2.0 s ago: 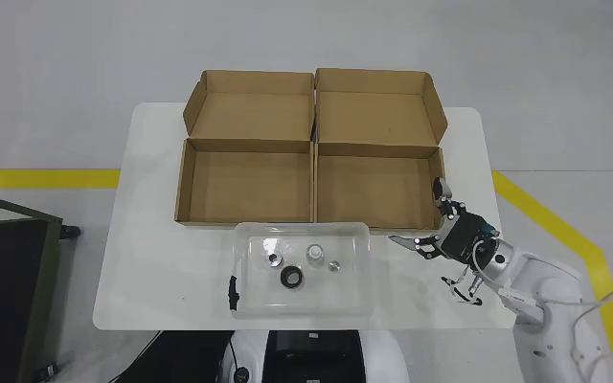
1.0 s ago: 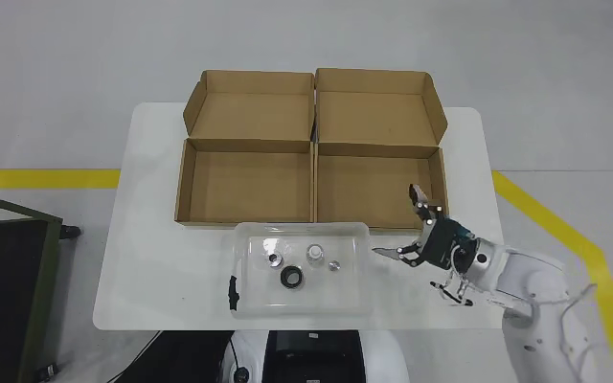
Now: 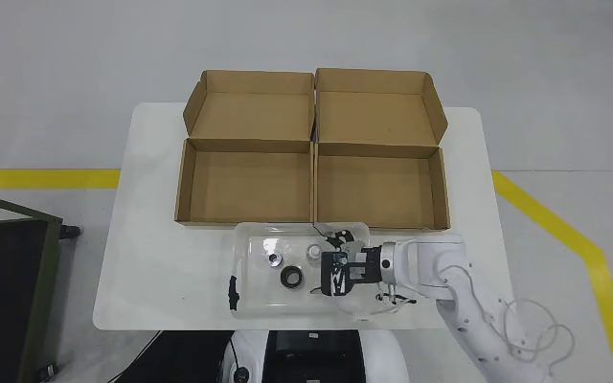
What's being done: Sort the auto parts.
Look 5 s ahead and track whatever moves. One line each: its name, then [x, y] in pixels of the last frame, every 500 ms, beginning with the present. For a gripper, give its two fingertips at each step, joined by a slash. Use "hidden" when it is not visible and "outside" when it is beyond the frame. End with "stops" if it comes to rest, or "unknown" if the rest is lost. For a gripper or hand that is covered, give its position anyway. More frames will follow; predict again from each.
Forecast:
small white spray bottle: [315, 255] [315, 255] [315, 255] [315, 255] [315, 248] [326, 215] [340, 175] [377, 169] [359, 176] [341, 183] [333, 187]
robot's right gripper: [313, 295]/[314, 226] [311, 291]/[310, 239] [309, 278]/[309, 241] [307, 267]/[307, 247] [306, 261]/[306, 237] [308, 229]/[313, 200] [332, 194]/[343, 158] [368, 195]/[388, 151] [340, 208]/[353, 168] [321, 202]/[329, 171] [328, 198]/[335, 175]

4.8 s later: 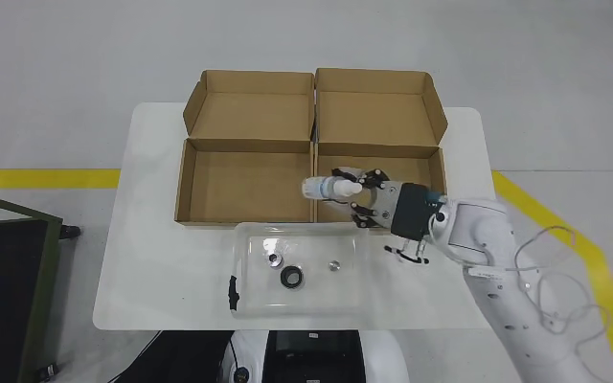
robot's right gripper: [323, 200]/[331, 174] [331, 197]/[338, 177] [332, 189]/[340, 172] [327, 189]/[335, 173] [324, 199]/[341, 165] [326, 203]/[352, 146] [322, 244]/[337, 172] [329, 287]/[330, 215] [335, 299]/[331, 233] [337, 292]/[334, 239] [337, 282]/[334, 248]

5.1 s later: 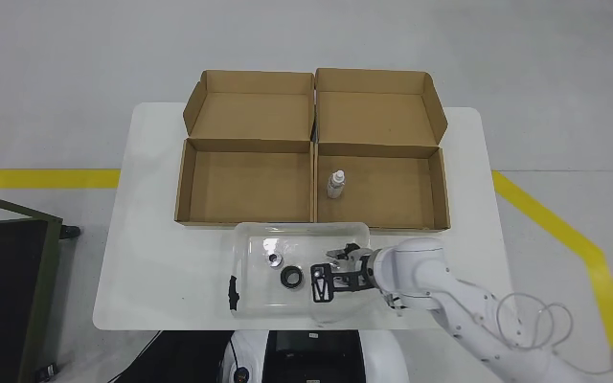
small silver metal fitting: [334, 266] [334, 266] [331, 265] [324, 233] [317, 201] [316, 186] [319, 183] [322, 180] [342, 185] [365, 191] [363, 194]
robot's right gripper: [337, 280]/[334, 250] [335, 274]/[332, 256] [330, 269]/[329, 259] [314, 256]/[314, 244] [298, 209]/[302, 195] [327, 171]/[335, 151] [342, 160]/[351, 136] [323, 184]/[329, 163] [319, 198]/[323, 182] [356, 196]/[360, 185] [354, 198]/[358, 188]

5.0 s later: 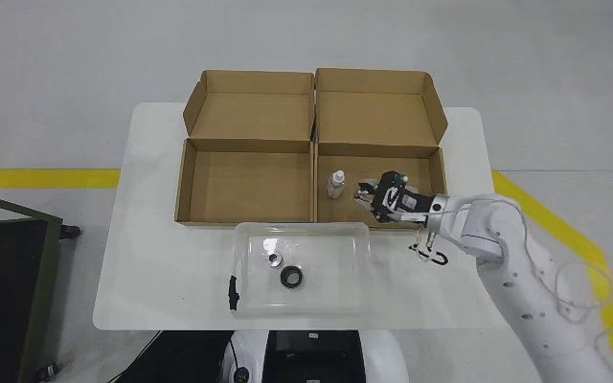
robot's right gripper: [354, 198]/[358, 188] [355, 192]/[359, 184] [357, 192]/[361, 183] [352, 205]/[366, 170] [353, 203]/[377, 146] [330, 262]/[341, 190] [309, 298]/[306, 226] [300, 302]/[294, 244] [294, 299]/[288, 257] [290, 291]/[287, 261] [287, 288]/[284, 259]

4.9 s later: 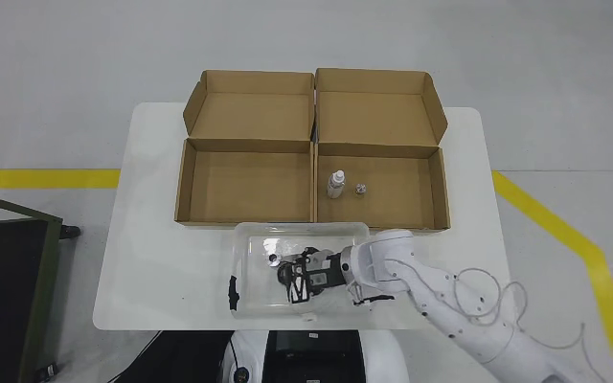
black cylindrical bushing: [288, 274] [286, 263] [285, 248] [292, 216] [311, 188] [332, 169] [309, 189] [286, 209] [263, 221] [252, 222] [258, 214]
robot's right gripper: [289, 288]/[285, 260] [286, 281]/[284, 249] [279, 269]/[280, 233] [281, 238]/[286, 197] [299, 208]/[310, 161] [324, 190]/[342, 138] [317, 207]/[334, 156] [273, 236]/[278, 189] [250, 253]/[251, 216] [248, 237]/[250, 202] [248, 237]/[250, 202]

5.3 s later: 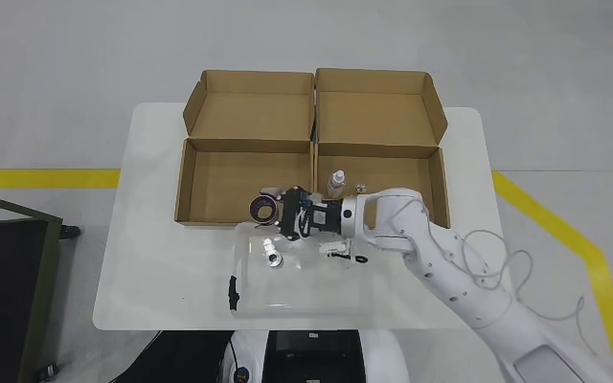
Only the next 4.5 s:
black cylindrical bushing: [264, 209] [261, 186] [258, 173] [256, 176] [255, 179] [259, 178] [267, 178] [268, 186] stops
robot's right gripper: [257, 228]/[262, 195] [252, 197]/[259, 168] [250, 187]/[258, 158] [247, 196]/[256, 168] [247, 197]/[256, 170] [252, 191]/[263, 165] [261, 193]/[272, 169] [265, 204]/[276, 181] [263, 206]/[275, 181] [245, 228]/[265, 166]

